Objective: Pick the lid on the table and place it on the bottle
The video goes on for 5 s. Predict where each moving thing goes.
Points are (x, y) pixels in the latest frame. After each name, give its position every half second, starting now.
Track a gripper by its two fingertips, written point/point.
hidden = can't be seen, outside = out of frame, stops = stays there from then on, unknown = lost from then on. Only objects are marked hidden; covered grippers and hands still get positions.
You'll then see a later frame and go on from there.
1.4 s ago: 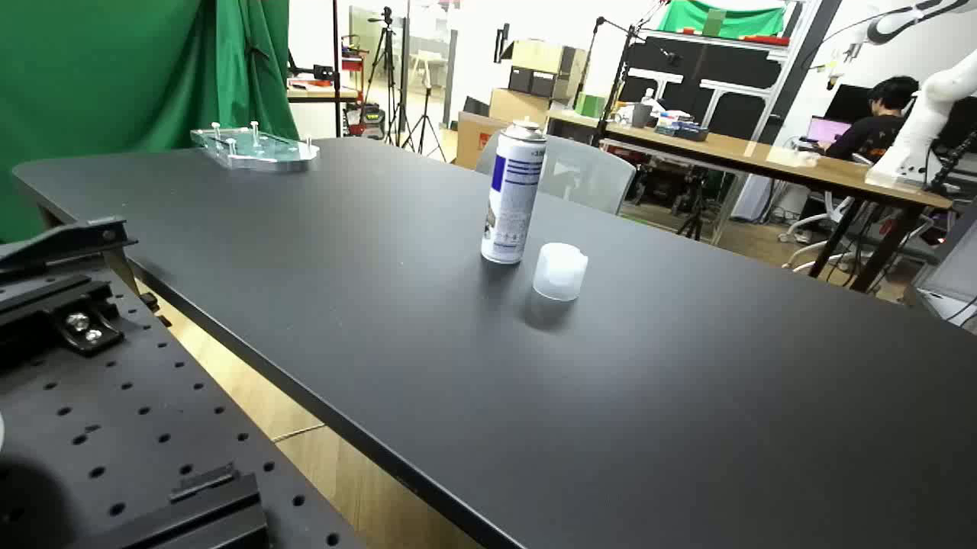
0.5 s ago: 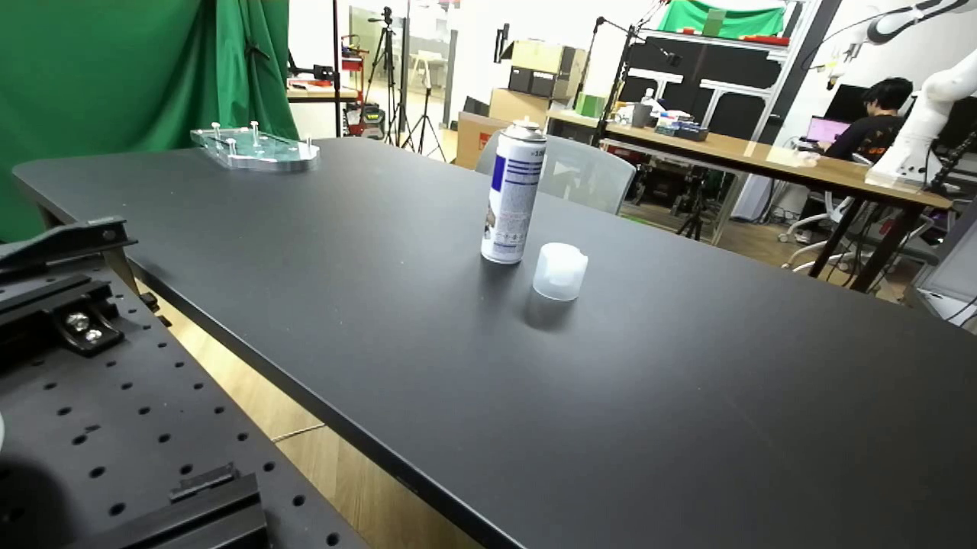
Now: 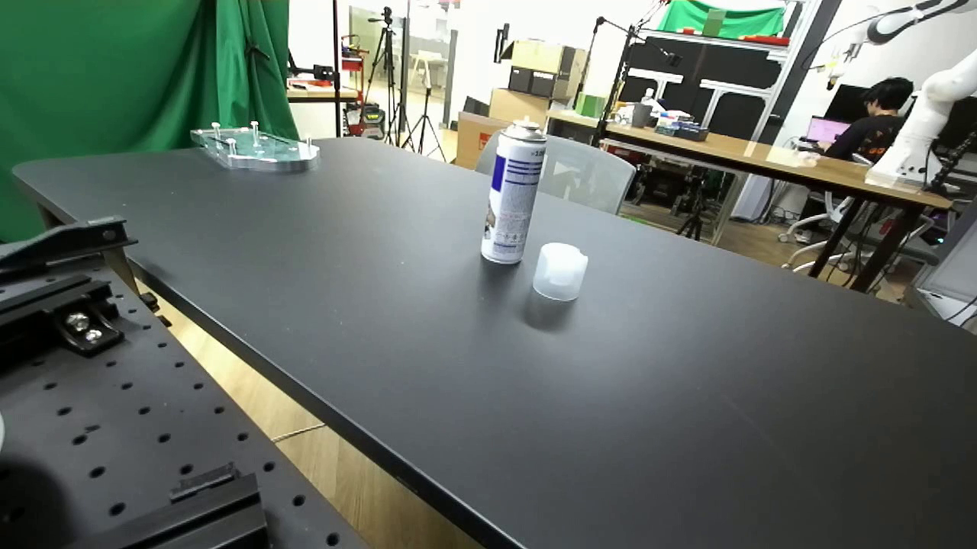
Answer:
gripper: outside outside outside (644, 41)/(544, 33) (672, 126)/(581, 120) (656, 149)/(569, 143) (622, 206)/(546, 200) (612, 237)/(541, 229) (611, 250)/(542, 241) (603, 262)/(536, 254) (591, 273)/(546, 267)

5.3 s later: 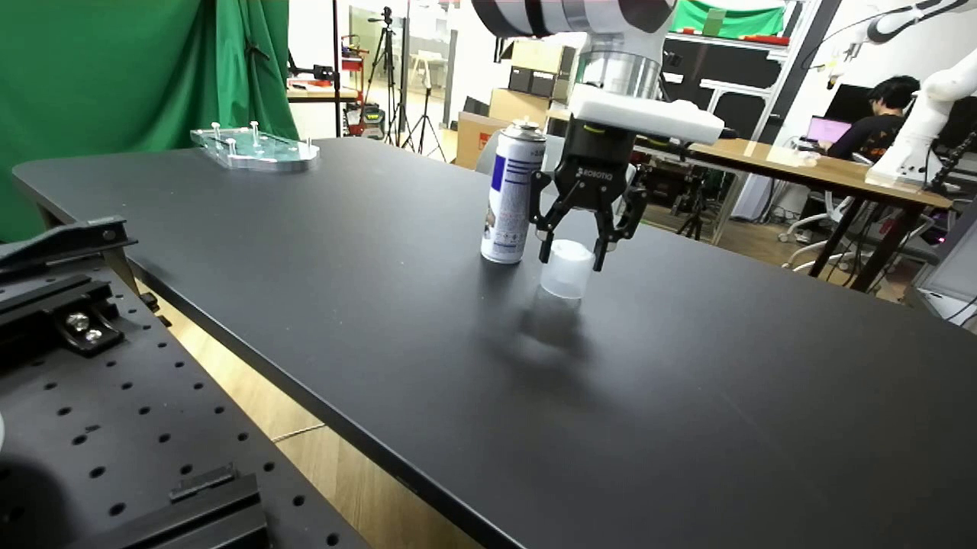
translucent white plastic lid: (568, 268) (582, 183) (569, 94) (543, 70) (530, 77) (524, 87) (528, 93) (533, 99) (532, 105) stops
gripper: (592, 270)/(546, 264) (614, 194)/(562, 186) (603, 80)/(547, 76) (566, 55)/(512, 52) (556, 83)/(505, 78) (545, 94)/(496, 85) (553, 93)/(504, 84) (559, 99)/(511, 90) (556, 107)/(509, 98) stops

